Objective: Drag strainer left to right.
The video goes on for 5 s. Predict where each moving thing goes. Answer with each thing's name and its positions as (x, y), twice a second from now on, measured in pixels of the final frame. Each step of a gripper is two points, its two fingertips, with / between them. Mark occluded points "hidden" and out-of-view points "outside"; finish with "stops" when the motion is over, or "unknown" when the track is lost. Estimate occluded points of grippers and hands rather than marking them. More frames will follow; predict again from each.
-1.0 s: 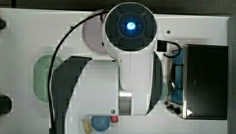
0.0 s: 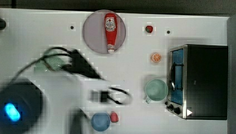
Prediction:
green oval strainer: (51, 78) (51, 78) (51, 79) (52, 79) (53, 80) (60, 78) (72, 77) (84, 78) (97, 80) (114, 80) (131, 81)
gripper: (95, 97)/(77, 76) (53, 99)/(43, 81) (47, 94)/(41, 78) (61, 88)/(60, 73) (65, 88)/(65, 73) (73, 85)/(73, 71) (82, 79)/(83, 64) (95, 85)/(97, 71) (104, 85)/(105, 71) (122, 86)/(123, 72) (138, 88)/(140, 74)

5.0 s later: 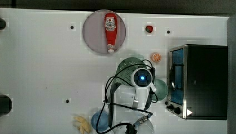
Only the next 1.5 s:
gripper: (138, 88)/(139, 73) (135, 90)/(133, 75) (128, 88)/(118, 71) (147, 101)/(129, 77)

